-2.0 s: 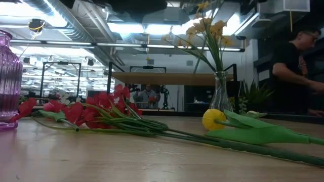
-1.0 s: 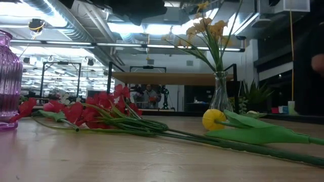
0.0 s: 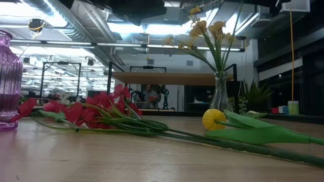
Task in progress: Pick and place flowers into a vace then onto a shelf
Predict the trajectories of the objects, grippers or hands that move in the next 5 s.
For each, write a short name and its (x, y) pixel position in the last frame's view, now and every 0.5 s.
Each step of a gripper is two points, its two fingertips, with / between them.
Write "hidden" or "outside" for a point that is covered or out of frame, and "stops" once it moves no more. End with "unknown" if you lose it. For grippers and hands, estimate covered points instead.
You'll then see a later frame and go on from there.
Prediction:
pink tulip with green leaves: (237, 16) (233, 23) (228, 30) (224, 41) (221, 51) (221, 53) (221, 50) (220, 46) stops
robot's left gripper: (164, 11)/(162, 7) (164, 11)/(162, 7) (164, 11)/(162, 7) (164, 11)/(162, 7) (164, 11)/(162, 7) (163, 14)/(161, 9) (163, 15)/(160, 11) (163, 15)/(160, 11) (161, 17)/(158, 14) (155, 36)/(153, 35) (142, 30)/(142, 30)
robot's right gripper: outside (229, 14)/(229, 14) (222, 32)/(222, 32) (219, 42)/(219, 42) (221, 47)/(223, 49) (221, 40)/(223, 42) (227, 15)/(227, 21) (237, 7)/(237, 7) (245, 3)/(245, 3) (247, 12)/(247, 12) (253, 12)/(253, 12)

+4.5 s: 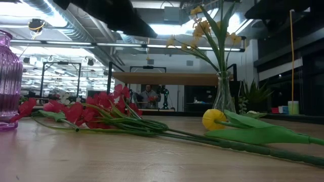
yellow tulip with green leaves: (264, 131) (264, 131) (264, 131) (264, 131) (264, 131) (264, 131) (264, 131) (264, 132) (264, 131) (255, 115) (246, 99)
robot's left gripper: (155, 36)/(153, 35) (142, 30)/(142, 30) (126, 24)/(126, 24) (125, 21)/(125, 21) (126, 21)/(125, 20) (126, 21)/(125, 20) (126, 21)/(125, 20) (125, 20)/(125, 19) (125, 20)/(124, 19) (125, 20)/(124, 19) (124, 23)/(124, 22)
robot's right gripper: (247, 12)/(247, 12) (253, 12)/(253, 12) (265, 7)/(265, 7) (283, 33)/(282, 36) (277, 77)/(278, 83) (262, 87)/(264, 95) (258, 109)/(261, 115) (248, 119)/(253, 122) (251, 139)/(254, 137) (248, 138)/(248, 138) (241, 126)/(241, 126)

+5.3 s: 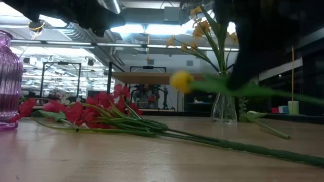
yellow tulip with green leaves: (241, 89) (237, 45) (239, 13) (258, 3) (273, 5) (263, 10) (254, 8) (246, 6) (237, 8) (231, 19) (226, 29)
robot's left gripper: (124, 23)/(124, 22) (124, 23)/(124, 22) (124, 25)/(123, 23) (124, 24)/(124, 22) (126, 18)/(125, 17) stops
robot's right gripper: (230, 85)/(230, 85) (208, 18)/(208, 18) outside outside outside outside outside outside outside outside (225, 6)/(225, 6)

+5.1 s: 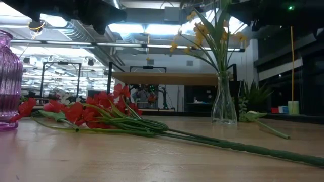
pink tulip with green leaves: (219, 45) (218, 49) (217, 52) stops
yellow tulip with green leaves: (225, 30) (224, 43) (223, 53) (225, 54) (227, 55) stops
bunch of small yellow flowers: (212, 52) (216, 54) (220, 56) (221, 57) (223, 57) (224, 58) stops
robot's left gripper: (126, 17)/(125, 16) (126, 17)/(125, 16) (126, 17)/(125, 16) (126, 17)/(125, 16) (125, 20)/(125, 19) (125, 20)/(125, 19) (125, 20)/(125, 19) (125, 19)/(125, 18) (124, 34)/(124, 34) (103, 45)/(103, 45) (81, 62)/(82, 63)
robot's right gripper: (224, 7)/(224, 7) (221, 22)/(221, 22) (221, 28)/(221, 28) (221, 32)/(221, 33) (222, 27)/(222, 31) (228, 21)/(228, 25) (239, 6)/(238, 11) outside outside outside outside

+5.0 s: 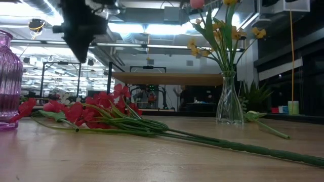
bunch of small white flowers: (57, 105) (57, 105) (57, 105) (59, 103) (63, 99) (68, 95) (80, 72) (98, 39) (113, 14) (132, 12) (156, 7)
robot's left gripper: (81, 62)/(82, 63) (61, 81)/(66, 83) (49, 96)/(57, 97) (37, 113)/(46, 114) (42, 115)/(46, 116) (52, 110)/(52, 110) (68, 77)/(68, 77) (96, 45)/(97, 45) (109, 20)/(109, 20) (137, 8)/(137, 8) outside

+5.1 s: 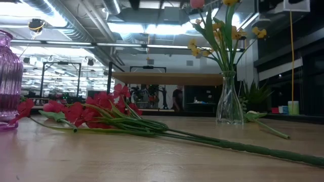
bunch of small white flowers: (161, 6) (186, 8) (208, 6) (226, 4) (230, 4) (233, 4) (235, 5) (240, 7) (243, 10) (244, 15) (244, 19)
robot's left gripper: outside outside outside outside outside outside outside outside (182, 2)/(182, 2) (162, 4)/(162, 4) (162, 4)/(162, 4)
robot's right gripper: outside outside outside outside outside outside outside outside outside (254, 1)/(253, 1) (244, 16)/(244, 16)

